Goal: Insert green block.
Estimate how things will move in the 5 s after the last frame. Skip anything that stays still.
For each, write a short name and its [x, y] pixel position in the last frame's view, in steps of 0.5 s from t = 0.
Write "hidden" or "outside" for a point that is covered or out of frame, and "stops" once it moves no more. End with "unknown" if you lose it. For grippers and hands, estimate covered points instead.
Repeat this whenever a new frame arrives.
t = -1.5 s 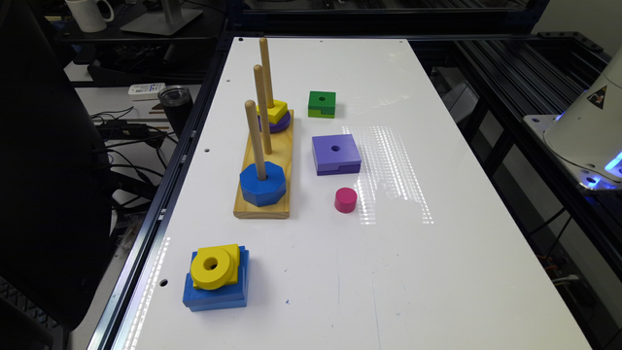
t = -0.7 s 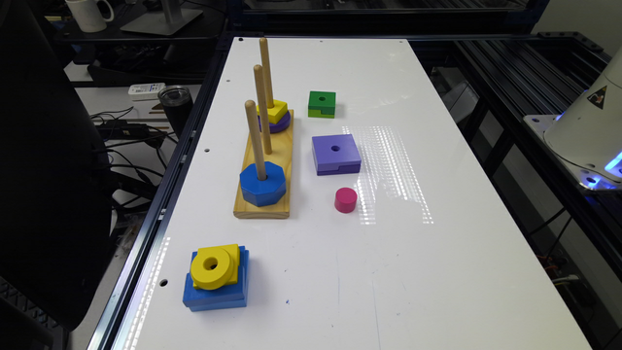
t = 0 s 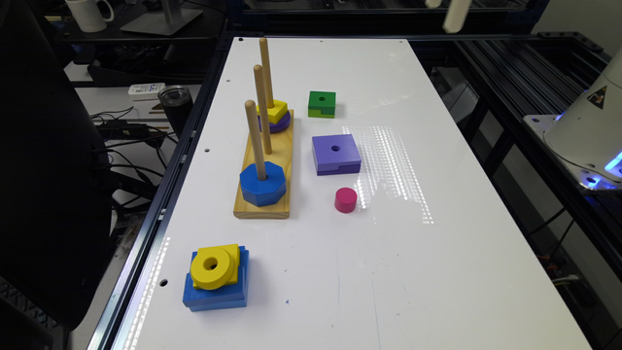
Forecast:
gripper: [442, 9] [382, 47] [341, 70] [328, 76] [328, 76] [328, 77] [324, 95] [319, 102] [318, 109] stops

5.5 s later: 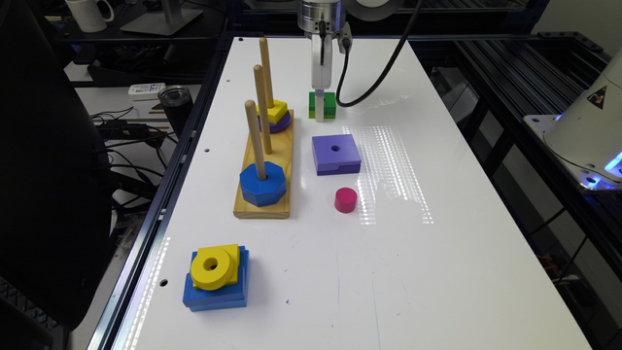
green square block: [323, 105] [323, 105] [322, 105] [321, 100] [321, 84] [323, 60] [327, 33] [329, 10] [329, 2] stops
gripper: [318, 109] [318, 109] [318, 109] [317, 106] [316, 91] [317, 67] [320, 41] [322, 17] [322, 4] stops

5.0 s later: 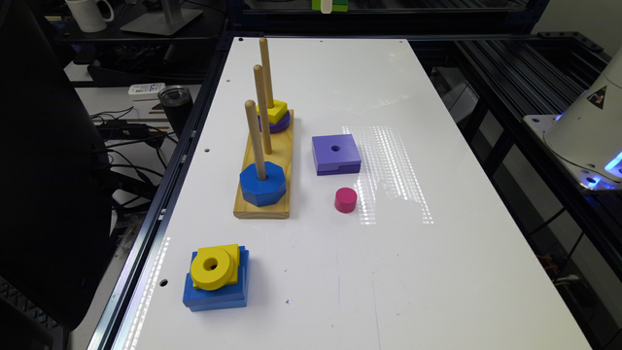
green square block: [329, 1] [329, 2] [327, 7] [321, 17] [310, 41] [299, 64] [290, 83] [285, 92] stops
gripper: [322, 2] [322, 3] [320, 8] [315, 23] [309, 47] [295, 73] [284, 95] [280, 105] stops

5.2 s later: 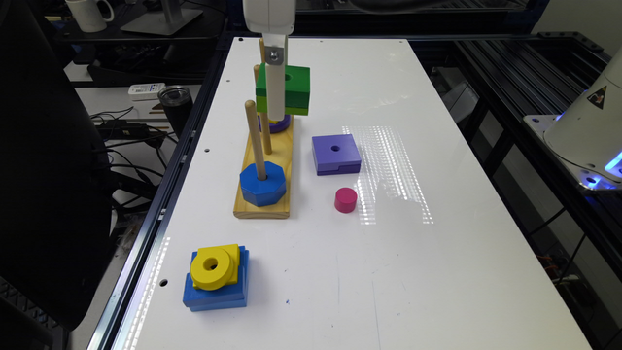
green square block: [283, 89] [281, 85] [279, 83] [273, 83] [267, 86] [262, 90] [262, 90] [262, 90] [262, 90] [261, 91] [254, 95]
gripper: [279, 102] [277, 97] [277, 97] [269, 95] [265, 95] [260, 102] [260, 102] [260, 102] [260, 102] [260, 102] [255, 102]

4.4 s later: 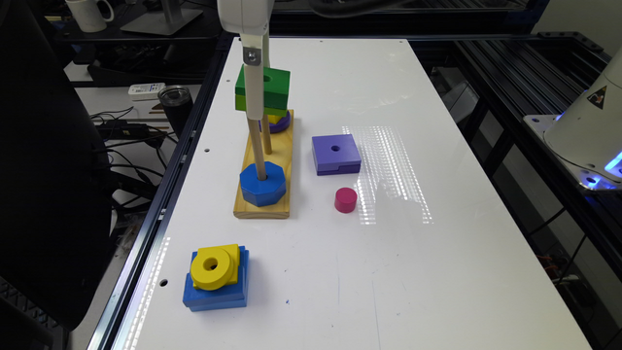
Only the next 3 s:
green square block: [262, 90] [256, 94] [249, 98] [246, 99] [246, 102] [249, 113] [257, 154]
gripper: [260, 102] [257, 102] [242, 107] [243, 112] [244, 115] [245, 118] [246, 121]

